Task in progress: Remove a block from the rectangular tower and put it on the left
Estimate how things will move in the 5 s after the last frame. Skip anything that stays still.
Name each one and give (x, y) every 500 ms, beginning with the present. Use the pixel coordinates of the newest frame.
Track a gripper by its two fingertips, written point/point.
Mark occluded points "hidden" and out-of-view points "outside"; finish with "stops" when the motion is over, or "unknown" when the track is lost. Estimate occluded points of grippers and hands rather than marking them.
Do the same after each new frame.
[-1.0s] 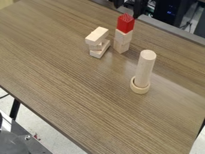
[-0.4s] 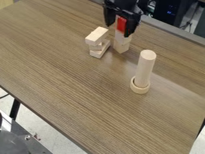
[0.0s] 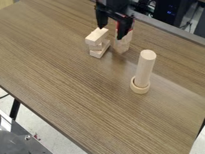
plain rectangular wooden block: (97, 36) (97, 36) (97, 36) (97, 36) (97, 36) (97, 36) (94, 32) (90, 28) (83, 26) (68, 29) (57, 26)
plain rectangular wooden block: (96, 41) (96, 41) (96, 41) (96, 41) (96, 41) (96, 40) (93, 41) (89, 41) (86, 41) stops
black robot gripper: (101, 29)/(119, 40) (92, 30)/(111, 40) (83, 32)/(103, 41) (80, 33)/(99, 41) (83, 38)/(99, 44) (86, 39)/(99, 44) (83, 35)/(96, 40) (80, 31)/(92, 36) (72, 28)/(85, 34) (58, 32)/(70, 38) (47, 28)/(59, 34)

